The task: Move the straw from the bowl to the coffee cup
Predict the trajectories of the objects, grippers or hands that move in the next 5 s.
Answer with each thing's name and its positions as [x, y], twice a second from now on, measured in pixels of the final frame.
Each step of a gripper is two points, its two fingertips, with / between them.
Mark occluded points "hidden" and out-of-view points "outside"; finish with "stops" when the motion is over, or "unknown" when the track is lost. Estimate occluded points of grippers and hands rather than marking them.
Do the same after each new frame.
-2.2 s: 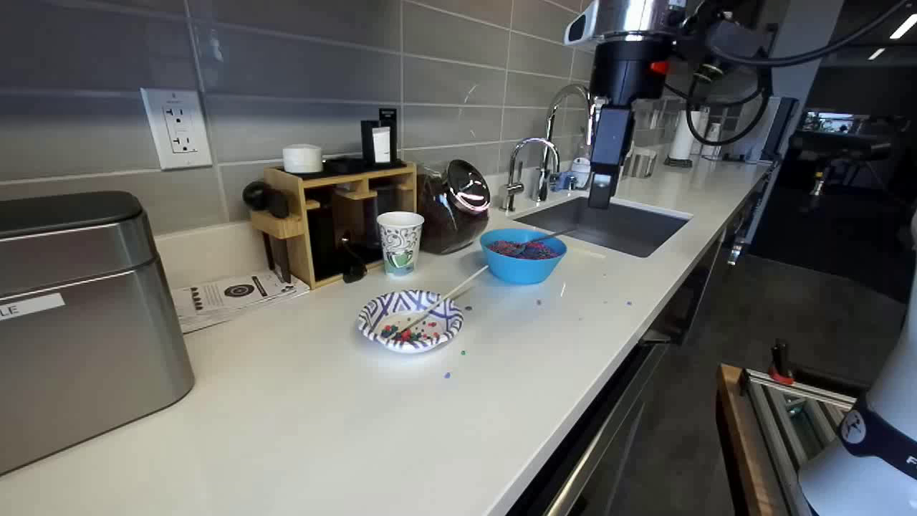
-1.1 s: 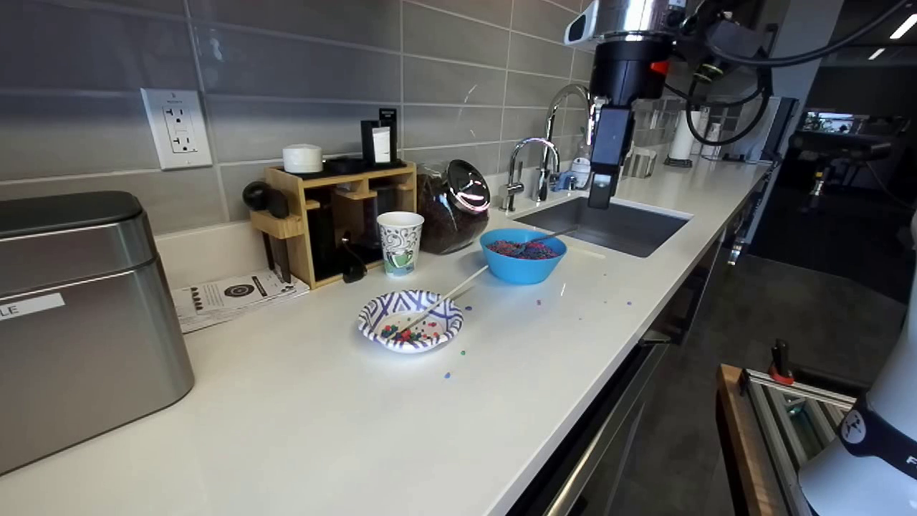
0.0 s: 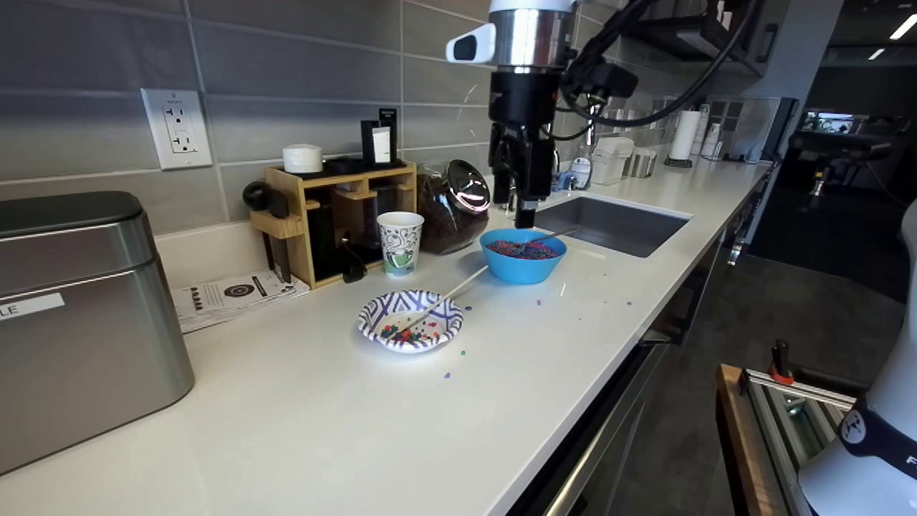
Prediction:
gripper: [501, 203]/[523, 226] [437, 227]/[466, 256] [435, 227]/[464, 257] [407, 268]/[436, 301] [413, 307]/[433, 328] [417, 307]/[434, 325] [422, 315]/[432, 327] [424, 318]/[433, 328] [414, 310]/[423, 320] stops

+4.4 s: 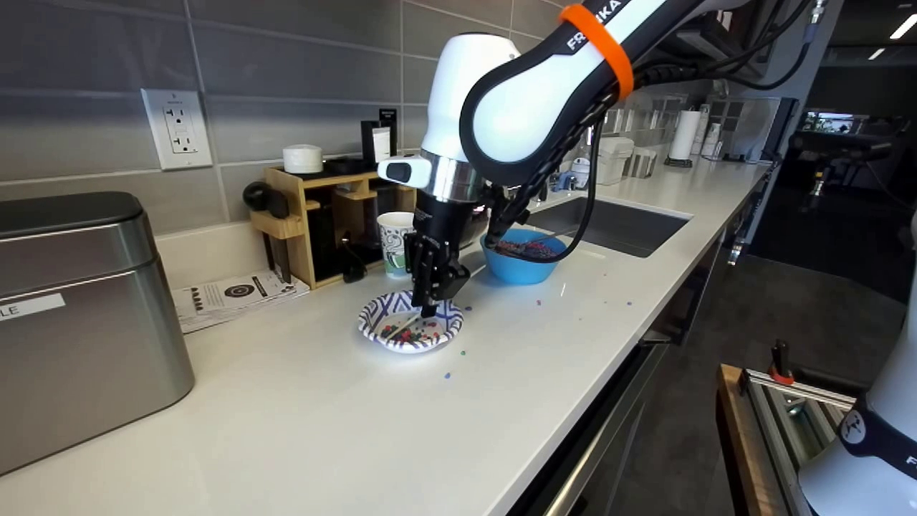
white straw: [436, 302] [436, 302] [436, 302] [436, 302] [436, 302] [436, 302] [436, 302] [435, 302] [432, 298] [427, 289] [421, 260]
gripper: [418, 306]/[427, 315] [420, 310]/[428, 317] [424, 317]/[428, 321] [420, 310]/[423, 313] [412, 299]/[428, 311] [410, 302]/[434, 319] [415, 311]/[432, 323] [417, 312]/[425, 318] [417, 312]/[418, 312] [415, 303]/[417, 304] [409, 271]/[410, 272]

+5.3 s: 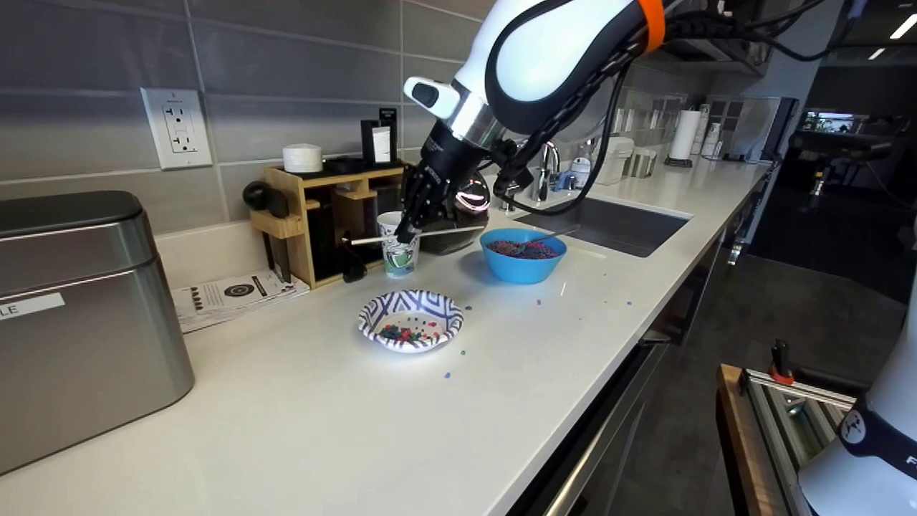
white straw: [417, 235] [418, 195] [415, 175] [413, 171] [412, 170] [411, 170] [410, 169] [393, 165] [371, 163] [364, 176] [361, 189]
gripper: [401, 240]/[402, 242] [401, 194]/[401, 195] [395, 169]/[395, 170] [392, 164]/[392, 165] [391, 163]/[391, 165] [360, 154]/[360, 156] [391, 161]/[391, 162] [378, 156]/[378, 157] [357, 156]/[357, 157] [348, 169]/[348, 170] [347, 182]/[347, 183]

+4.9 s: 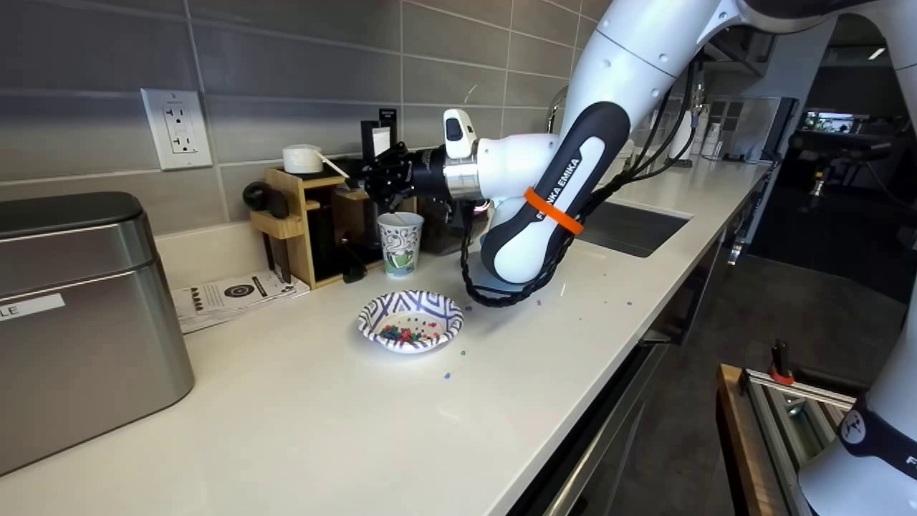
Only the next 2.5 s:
white straw: [361, 188] [365, 196] [377, 216] stops
gripper: [347, 181]/[346, 182] [350, 189]/[349, 190] [354, 181]/[348, 202] [361, 160]/[349, 200] [372, 140]/[358, 174] [406, 143]/[395, 174]

